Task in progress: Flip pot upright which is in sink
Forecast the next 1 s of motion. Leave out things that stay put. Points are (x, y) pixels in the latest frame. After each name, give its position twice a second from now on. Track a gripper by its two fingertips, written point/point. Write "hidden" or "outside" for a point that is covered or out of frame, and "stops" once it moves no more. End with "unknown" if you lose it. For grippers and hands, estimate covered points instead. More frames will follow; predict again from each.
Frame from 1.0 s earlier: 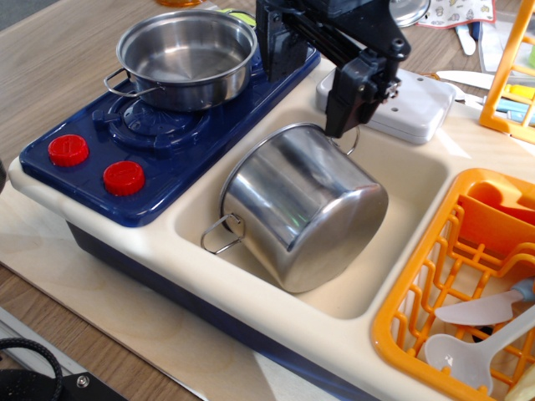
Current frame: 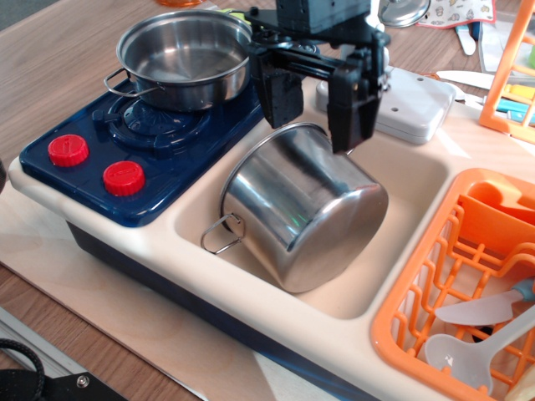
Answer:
tall steel pot: (301, 207) (307, 215) (319, 226)
black robot gripper: (282, 125)/(344, 151) (295, 163)/(356, 182) (336, 199)/(380, 215)

